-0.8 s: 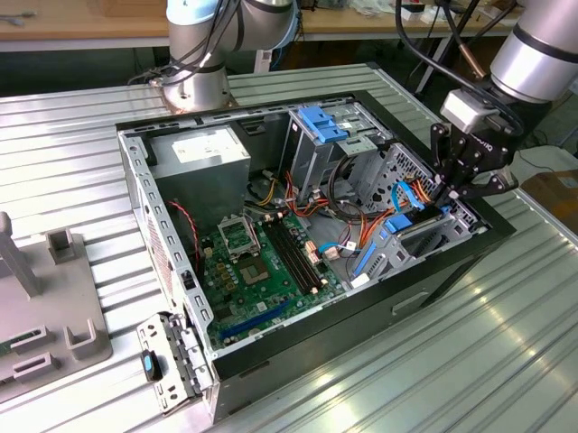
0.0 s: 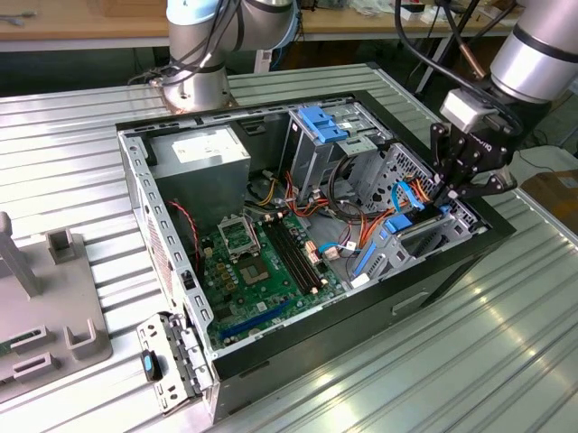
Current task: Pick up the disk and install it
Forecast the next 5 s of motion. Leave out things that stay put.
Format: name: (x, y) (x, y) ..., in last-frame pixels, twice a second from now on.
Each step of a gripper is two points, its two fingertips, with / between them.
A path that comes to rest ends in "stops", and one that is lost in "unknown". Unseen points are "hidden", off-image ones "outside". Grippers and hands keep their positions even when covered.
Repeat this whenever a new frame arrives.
gripper: (438, 197)/(441, 200) (438, 198)/(441, 202) (438, 199)/(441, 202) (435, 196)/(443, 205) (436, 192)/(445, 202) (436, 189)/(445, 199) (428, 186)/(437, 196) (431, 190)/(440, 199) (428, 190)/(436, 199) (425, 190)/(434, 200) (423, 191)/(431, 201)

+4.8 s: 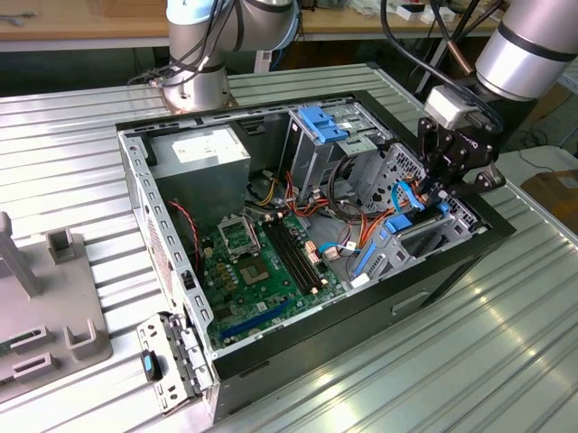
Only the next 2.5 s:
gripper: (423, 191)/(432, 201) (423, 192)/(431, 201) (423, 192)/(431, 201) (425, 188)/(434, 197) (430, 176)/(439, 186) (425, 176)/(434, 185)

